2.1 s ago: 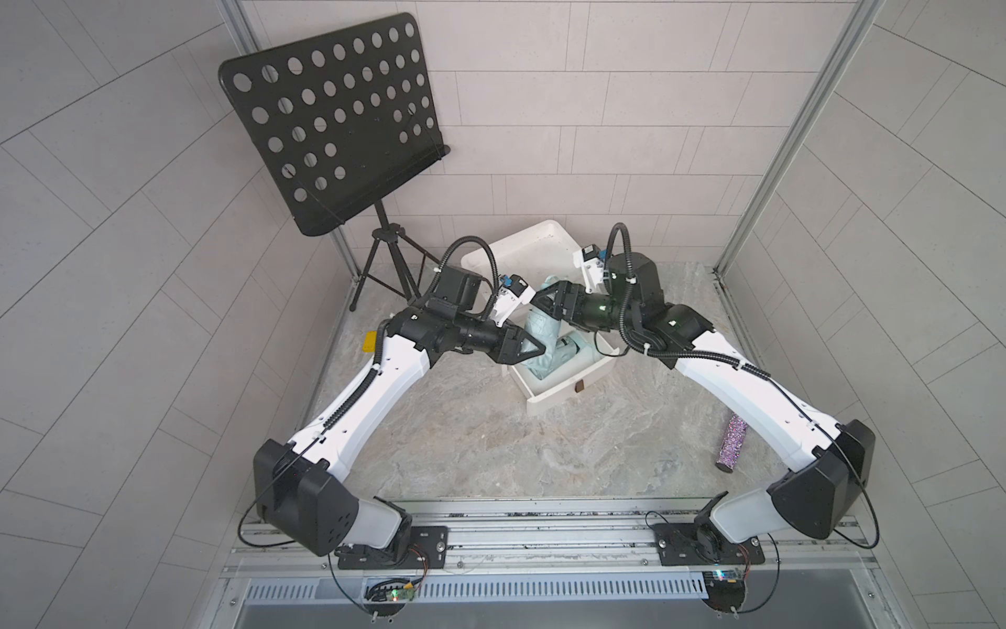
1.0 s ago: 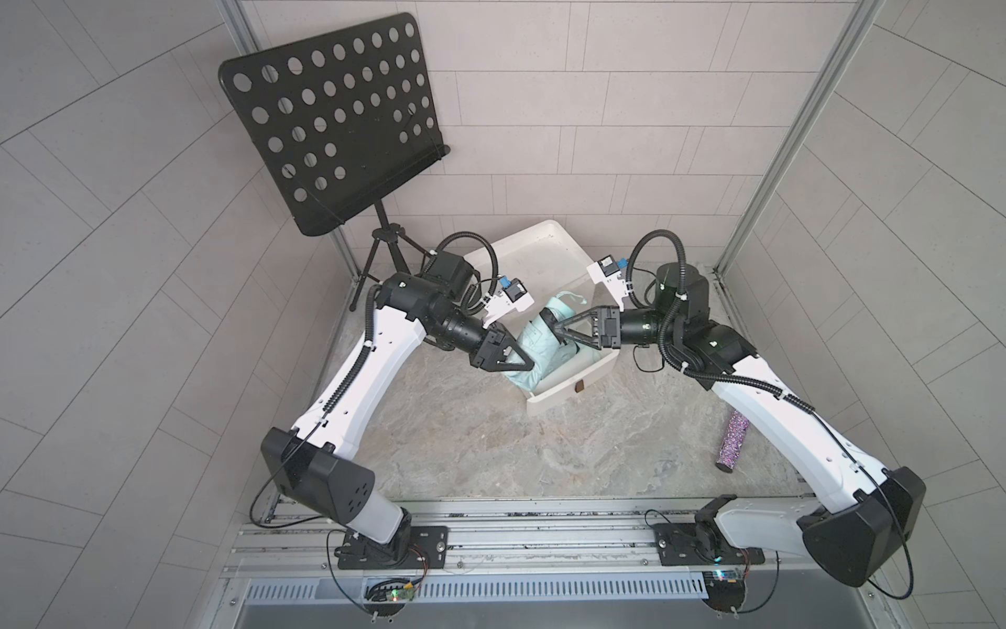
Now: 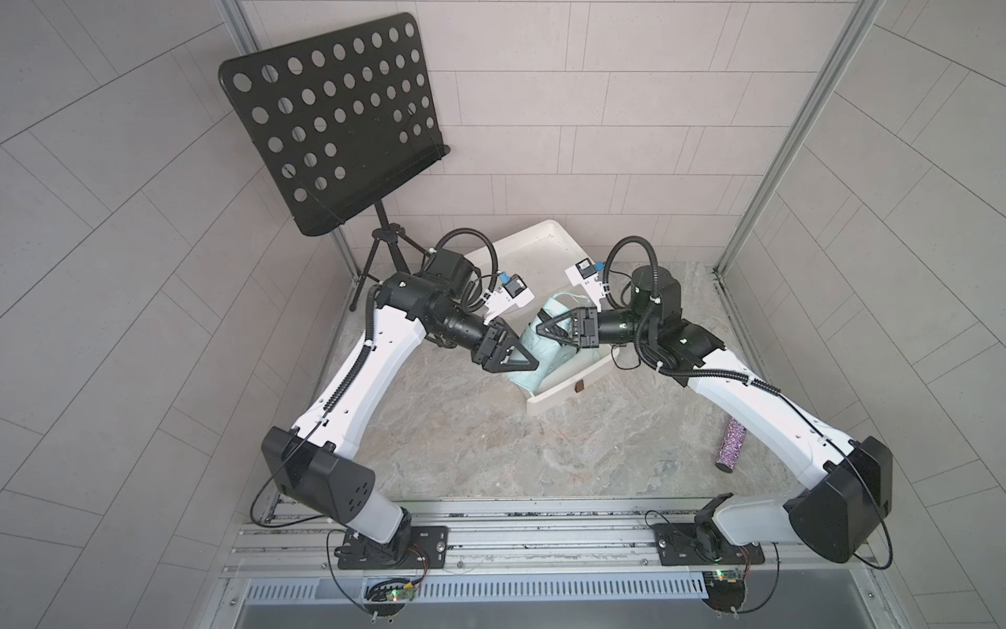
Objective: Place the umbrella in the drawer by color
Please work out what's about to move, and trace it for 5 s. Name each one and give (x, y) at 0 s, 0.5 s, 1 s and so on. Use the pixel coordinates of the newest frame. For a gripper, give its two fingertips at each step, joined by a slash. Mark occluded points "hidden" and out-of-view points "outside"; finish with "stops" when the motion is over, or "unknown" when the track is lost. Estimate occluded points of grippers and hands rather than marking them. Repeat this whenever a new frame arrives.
mint folded umbrella: (545, 341) (576, 331) (579, 341) (570, 353) (567, 358) stops
left gripper: (536, 370)/(539, 362) (511, 337)/(514, 330) (501, 330)/(503, 324) (501, 330)/(503, 324) (501, 330)/(503, 324) (501, 330)/(503, 324) (501, 330)/(503, 324) (490, 295)/(492, 289) (489, 272)/(490, 266) (494, 260)/(496, 255) (503, 256)/(506, 251)
right gripper: (536, 330)/(541, 324) (574, 317)/(583, 307) (578, 328)/(585, 320) (564, 342)/(571, 333) (563, 349)/(566, 337) (570, 347)/(568, 332) (580, 330)/(582, 321) (587, 308)/(590, 302) (587, 269)/(589, 264) (593, 283)/(595, 277) (611, 327)/(614, 322)

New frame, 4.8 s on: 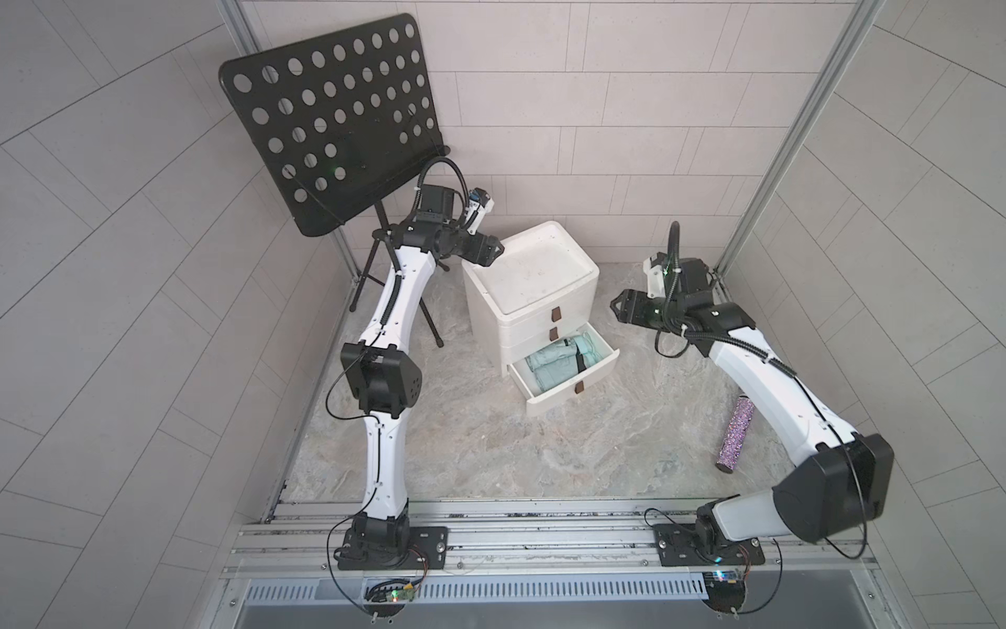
white drawer with brown tab: (563, 365) (564, 365) (566, 367) (569, 367) (571, 367) (566, 357) (560, 346) (555, 339) stops
left gripper: (501, 252)/(505, 247) (504, 264)/(507, 259) (502, 261)/(505, 256) (505, 260)/(508, 255) (507, 259)/(510, 255) (510, 258)/(513, 254) (512, 258)/(515, 253) (512, 258)/(516, 253) (522, 263)/(527, 256) (501, 256)/(506, 244) (487, 262)/(488, 246)
right gripper: (610, 307)/(613, 300) (612, 367)/(615, 363) (598, 397)/(600, 392) (596, 393)/(598, 389) (594, 383)/(597, 378) (587, 373)/(591, 368) (577, 363)/(581, 359) (571, 355)/(574, 350) (572, 352)/(575, 348) (607, 301)/(606, 289) (598, 273)/(597, 259)

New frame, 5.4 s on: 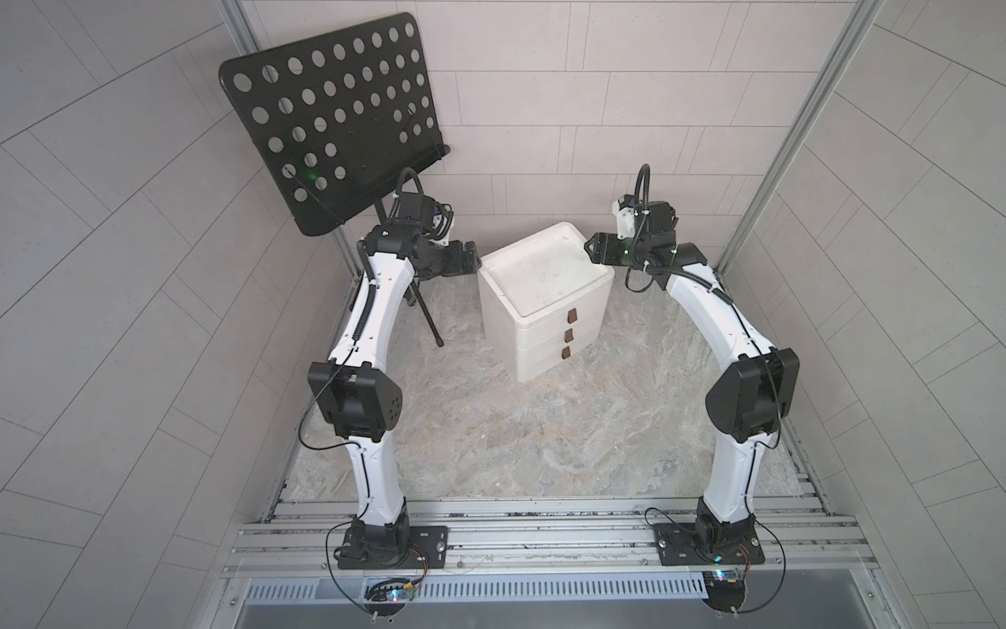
white drawer with brown tab: (553, 337) (553, 337) (553, 337) (554, 340) (556, 351) (559, 363) (561, 366) stops
white three-drawer cabinet: (545, 299) (545, 299) (545, 299) (547, 302) (555, 312) (563, 322) (566, 325) stops
left gripper: (478, 269)/(476, 248) (491, 275)/(485, 252) (508, 279)/(502, 256) (512, 283)/(506, 261) (523, 293)/(521, 271) (534, 303)/(535, 281) (506, 305)/(507, 283) (469, 306)/(468, 282) (432, 307)/(429, 282) (421, 355)/(414, 328) (426, 379)/(419, 353)
right gripper: (586, 255)/(586, 241) (578, 255)/(577, 242) (574, 259)/(574, 248) (577, 266)/(577, 255) (590, 289)/(589, 277) (603, 313)/(601, 299) (620, 325)/(619, 307) (638, 335)/(638, 311) (656, 344)/(658, 315) (667, 372)/(677, 342) (663, 390)/(673, 363)

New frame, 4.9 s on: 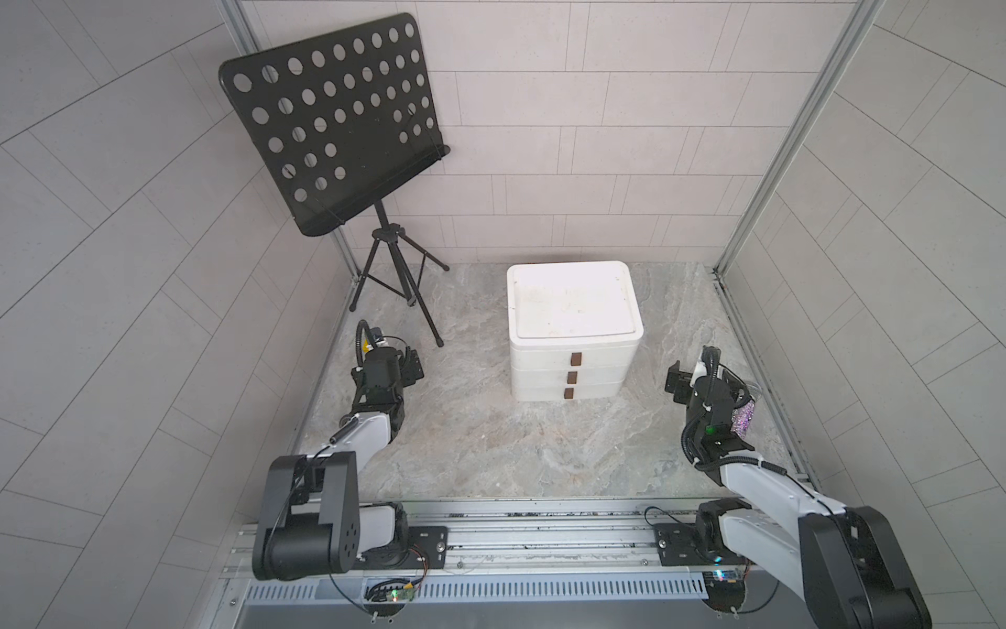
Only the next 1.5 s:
left gripper: (423, 376)/(415, 349) (437, 385)/(431, 361) stops
right gripper: (665, 390)/(676, 362) (655, 388)/(664, 363) (651, 373)/(659, 348) (651, 374)/(659, 349)

